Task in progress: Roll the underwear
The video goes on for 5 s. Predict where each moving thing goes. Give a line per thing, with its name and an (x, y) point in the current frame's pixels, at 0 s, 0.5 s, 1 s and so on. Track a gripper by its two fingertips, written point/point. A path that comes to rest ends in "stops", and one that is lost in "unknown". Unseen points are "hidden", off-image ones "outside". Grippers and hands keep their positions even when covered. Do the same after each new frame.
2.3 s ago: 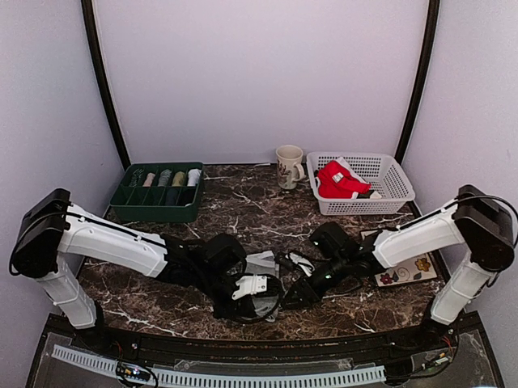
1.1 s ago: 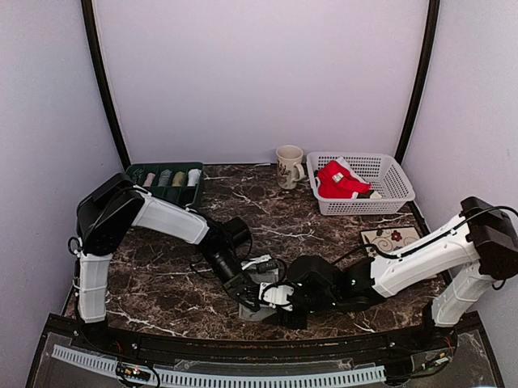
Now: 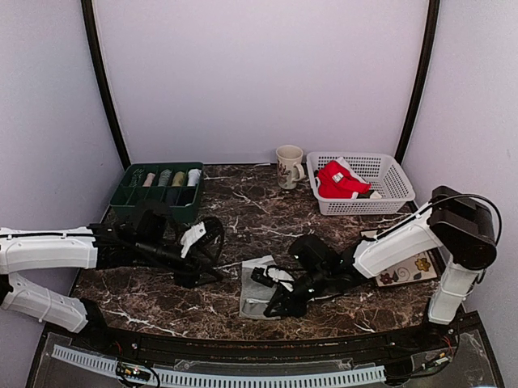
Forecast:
grey underwear: (260, 289) (260, 289) (260, 289) (258, 289) (254, 292) (250, 294) stops
robot's left gripper: (218, 264)/(222, 279) (245, 295)/(245, 317) (257, 302)/(254, 321) (256, 312)/(255, 318) (250, 317)/(250, 321) (248, 315)/(248, 316) (248, 315)/(248, 316) (241, 298)/(240, 302) (206, 259)/(210, 275) (224, 288)/(224, 310) (242, 293)/(240, 315)
robot's right gripper: (266, 314)/(266, 313) (264, 313)/(264, 313) (265, 313)/(265, 313) (266, 312)/(266, 309) (287, 299)/(290, 287) (269, 323)/(271, 305) (259, 322)/(260, 306) (259, 316)/(260, 314) (253, 305)/(253, 304) stops

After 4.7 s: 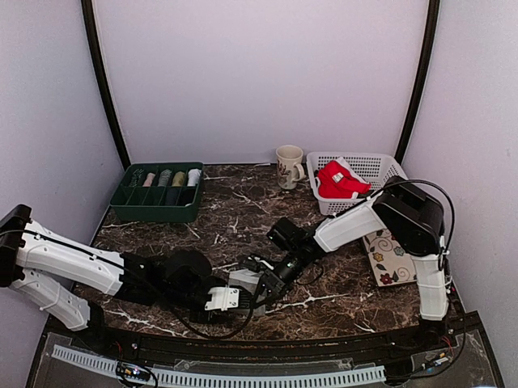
robot's left gripper: (235, 296)/(233, 318) (243, 298)/(241, 315) (244, 301)/(243, 307) (244, 303)/(244, 305) (244, 307)/(244, 308) (244, 305)/(243, 306) (243, 304)/(243, 306) (221, 256)/(223, 262) (211, 254)/(213, 270) (233, 286)/(233, 305) (241, 291)/(241, 302)
robot's right gripper: (254, 307)/(255, 307) (254, 305)/(255, 306) (263, 293)/(268, 292) (280, 290)/(285, 279) (254, 313)/(256, 297) (249, 315)/(250, 298) (251, 308)/(251, 303) (251, 305)/(252, 303) (248, 300)/(249, 299) (248, 297)/(249, 297) (248, 295)/(251, 295)

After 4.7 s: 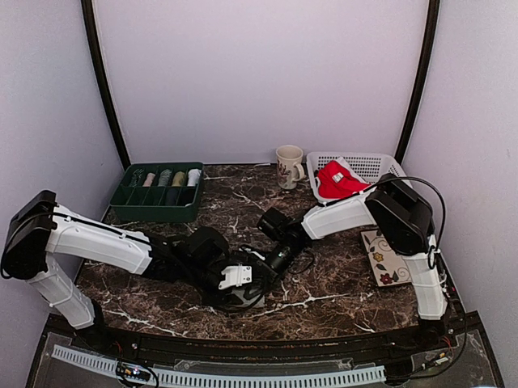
grey underwear: (244, 297) (246, 298) (247, 299) (248, 299) (248, 300) (248, 300) (248, 300) (238, 278) (211, 211) (182, 180) (151, 179)
robot's left gripper: (241, 288)/(241, 304) (244, 292)/(244, 298) (245, 294)/(245, 300) (245, 293)/(244, 298) (238, 275)/(239, 292) (245, 285)/(243, 305) (248, 293)/(245, 311) (243, 292)/(243, 299) (211, 217)/(215, 222) (169, 167)/(175, 168) (141, 178)/(147, 179)
robot's right gripper: (248, 297)/(249, 297) (260, 282)/(266, 280) (251, 286)/(257, 283) (252, 291)/(253, 290) (254, 292)/(255, 292) (254, 292)/(254, 292) (254, 292)/(254, 292) (259, 278)/(266, 275) (284, 204)/(295, 201) (309, 173)/(328, 173) (316, 185)/(334, 187)

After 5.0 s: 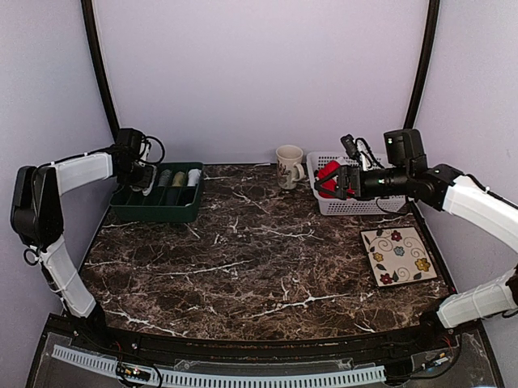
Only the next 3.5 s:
grey underwear: (148, 179) (154, 191) (155, 195) (154, 195) (153, 195) (151, 198) stops
robot's left gripper: (141, 178)/(147, 180) (149, 189)/(155, 191) (156, 192)/(162, 193) (154, 195)/(159, 195) (152, 196)/(157, 195) (144, 208)/(149, 208) (144, 205)/(157, 204) (139, 186)/(163, 184)
robot's right gripper: (316, 185)/(334, 188) (316, 188)/(334, 192) (311, 194)/(330, 198) (311, 194)/(329, 200) (311, 192)/(329, 198) (311, 191)/(329, 197) (311, 191)/(329, 196) (311, 184)/(328, 190)

